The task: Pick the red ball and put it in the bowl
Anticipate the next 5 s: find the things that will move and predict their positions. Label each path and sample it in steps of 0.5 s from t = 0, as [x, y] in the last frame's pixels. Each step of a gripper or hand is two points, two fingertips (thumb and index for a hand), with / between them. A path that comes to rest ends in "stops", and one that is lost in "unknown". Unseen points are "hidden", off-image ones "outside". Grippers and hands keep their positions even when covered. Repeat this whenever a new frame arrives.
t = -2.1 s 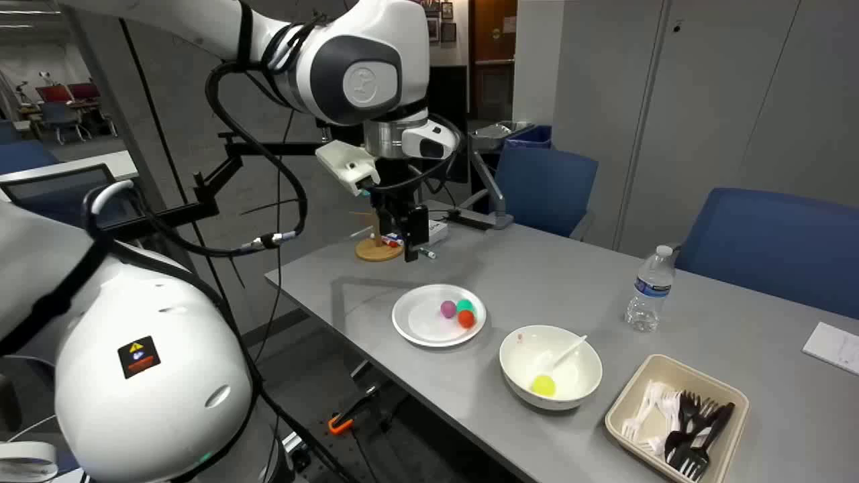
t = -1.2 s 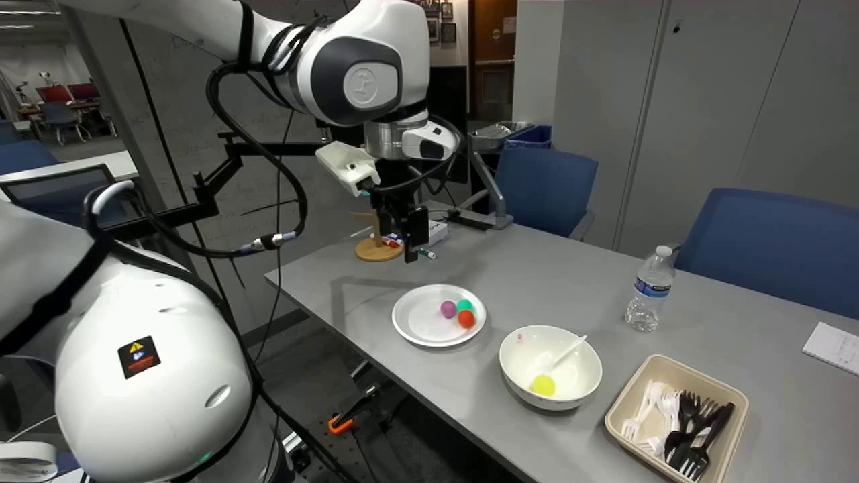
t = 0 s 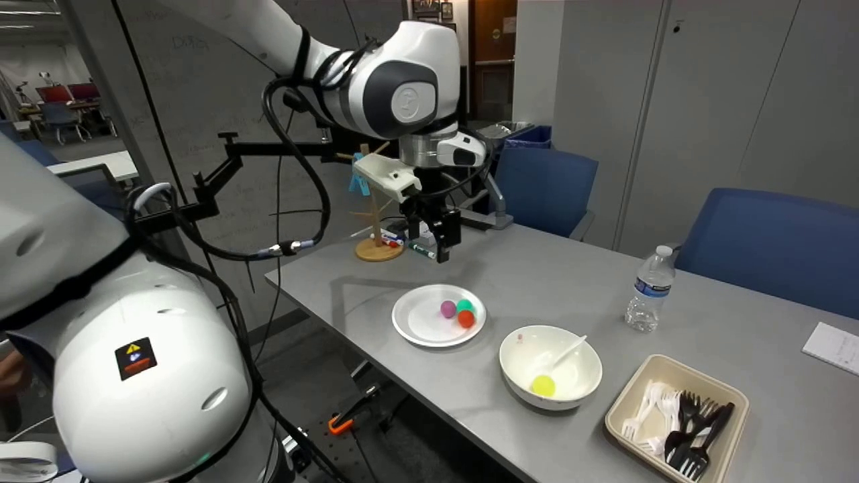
human hand: outside [16, 353]/[43, 385] [15, 365]/[44, 387] [8, 379]/[33, 387] [3, 384]/[22, 381] [3, 377]/[28, 370] [4, 369]/[27, 366] [10, 370]/[28, 377] [16, 371]/[29, 388] [21, 372]/[30, 398] outside
gripper: [443, 260]/[416, 239] [460, 268]/[432, 250] [467, 283]/[441, 264] [466, 296]/[441, 277] [468, 297]/[440, 278] [480, 296]/[444, 286] [486, 299]/[447, 297] [483, 298]/[447, 296] [481, 305]/[446, 306] [485, 307]/[449, 311] [483, 313]/[448, 316]

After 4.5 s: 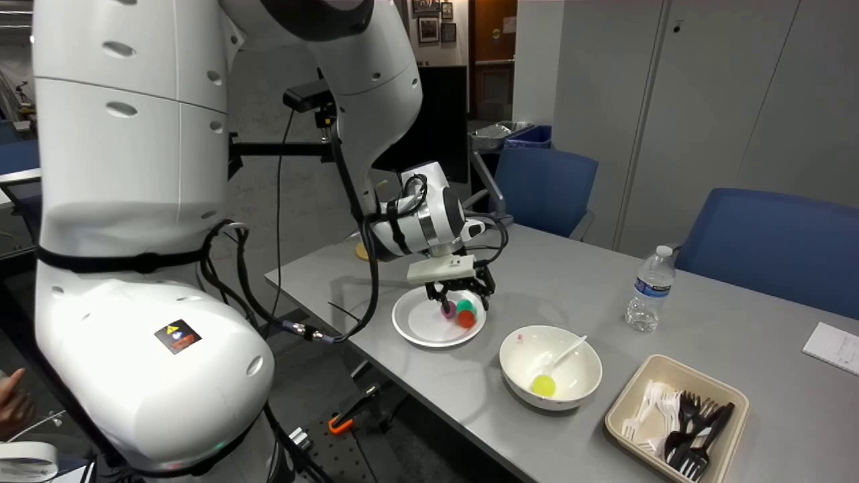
red ball: [466, 319] [466, 319] [466, 319] [467, 319] [468, 319] [466, 318] [457, 312] [468, 301] [485, 294] [494, 289] [496, 288]
gripper: [484, 307]/[449, 310] [483, 313]/[448, 316] [483, 313]/[448, 316] [482, 314]/[447, 318] [480, 316]/[455, 320] [476, 317]/[460, 320] [464, 311]/[448, 314] [475, 300]/[459, 304] [496, 294]/[479, 297] [506, 290]/[487, 292] [506, 291]/[487, 293]

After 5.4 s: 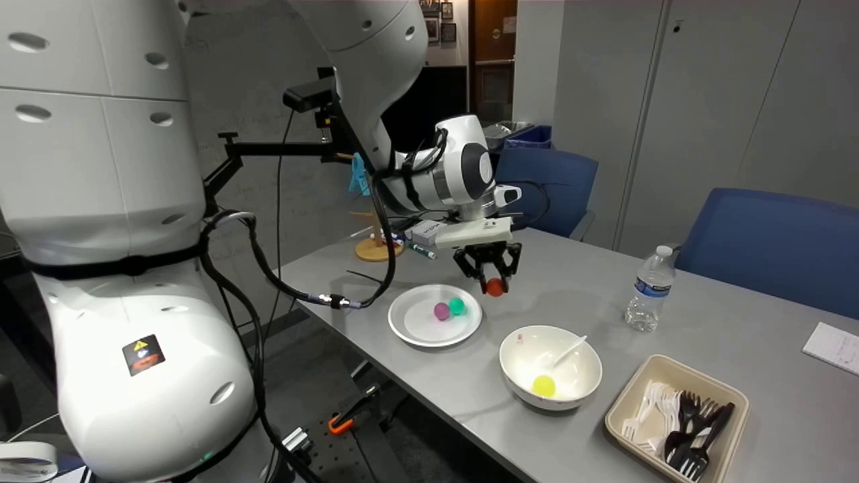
red ball: [495, 287] [514, 283] [521, 282] [521, 282] [541, 296] [561, 312] [560, 349] [552, 368] [562, 377] [558, 383] [548, 382]
yellow ball: [544, 386] [544, 386] [544, 386] [544, 386] [544, 386] [544, 386] [544, 386] [528, 373] [517, 376] [524, 388] [528, 391]
gripper: [505, 289]/[487, 291] [523, 287]/[505, 286] [530, 287]/[513, 283] [530, 287]/[513, 282] [539, 292]/[522, 287] [572, 320]/[554, 313] [569, 360]/[552, 349] [556, 380]/[542, 366] [541, 398]/[522, 373] [532, 407]/[509, 371] [543, 403]/[518, 367]

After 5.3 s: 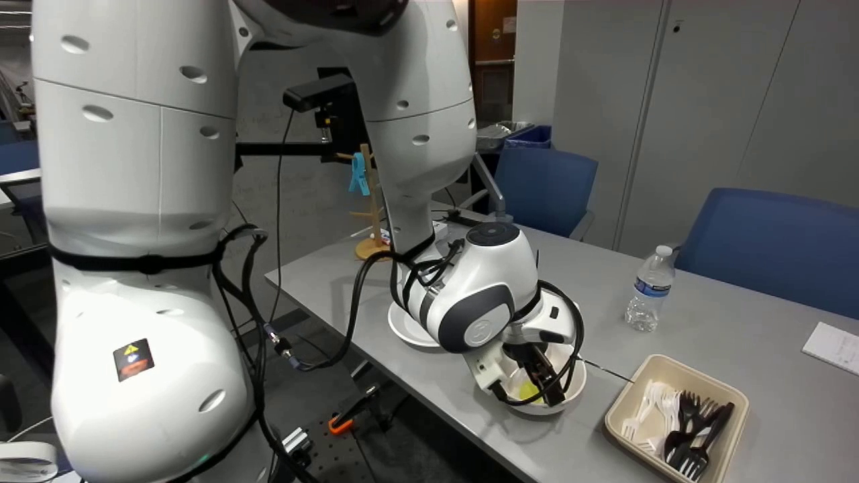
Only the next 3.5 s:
gripper: [548, 401]/[522, 365] [550, 396]/[524, 361] [550, 396]/[524, 361] [561, 387]/[535, 352] [564, 378]/[537, 344] [566, 373]/[538, 340] stops

